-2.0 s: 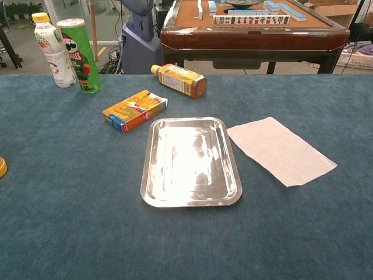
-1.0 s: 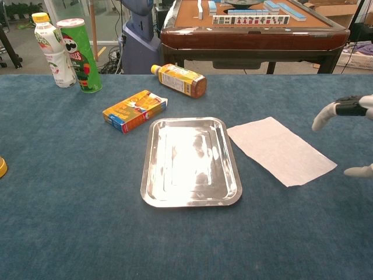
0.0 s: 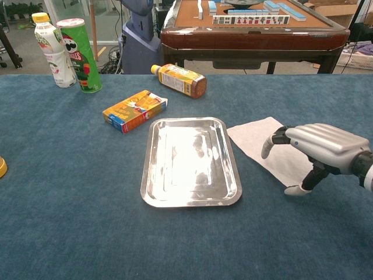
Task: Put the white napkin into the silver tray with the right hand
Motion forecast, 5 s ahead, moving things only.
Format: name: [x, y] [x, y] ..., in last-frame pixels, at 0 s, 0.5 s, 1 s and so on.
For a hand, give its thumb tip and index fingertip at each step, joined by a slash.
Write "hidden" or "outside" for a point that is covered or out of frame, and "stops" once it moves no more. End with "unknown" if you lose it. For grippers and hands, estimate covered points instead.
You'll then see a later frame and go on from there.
white napkin: [282, 150] [280, 148] [277, 142] [276, 132] [214, 122] [180, 141] [184, 153] [184, 160] stops
right robot hand: [286, 191]/[264, 157] [282, 183]/[272, 160] [280, 163]/[279, 159] [267, 132]/[266, 128] [212, 127]/[211, 122] [188, 151]/[188, 147] [198, 166]/[197, 162] [191, 185]/[185, 169] [179, 180]/[171, 157] [169, 108]/[160, 128] [156, 117]/[143, 135]

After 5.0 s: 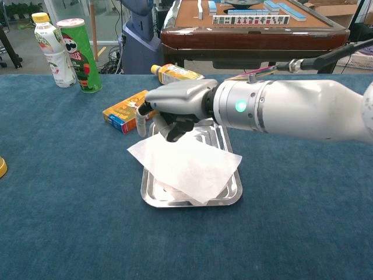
white napkin: [185, 160] [185, 160] [185, 160] [186, 160] [192, 160] [201, 159] [212, 158] [212, 158] [212, 157] [212, 157] [209, 158]
right robot hand: [156, 117]/[143, 135] [139, 134]/[129, 150] [131, 146]/[124, 161] [136, 145]/[131, 158] [146, 138]/[140, 151] [158, 131]/[152, 145] [172, 124]/[163, 136] [180, 115]/[163, 127] [239, 118]/[224, 135] [274, 133]/[260, 151] [270, 148]/[257, 166]

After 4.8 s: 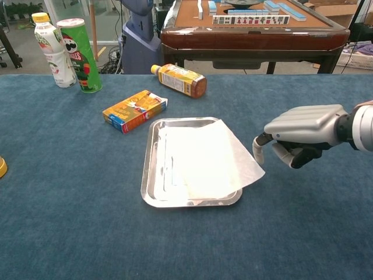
white napkin: [212, 157] [204, 159] [198, 160] [196, 161] [195, 161] stops
right robot hand: [274, 145]/[261, 163] [264, 151]/[251, 169] [255, 153]/[242, 172] [251, 153]/[238, 171] [249, 154]/[236, 171] [248, 157]/[235, 175] [249, 146]/[234, 164] [293, 103]/[271, 121] outside outside outside

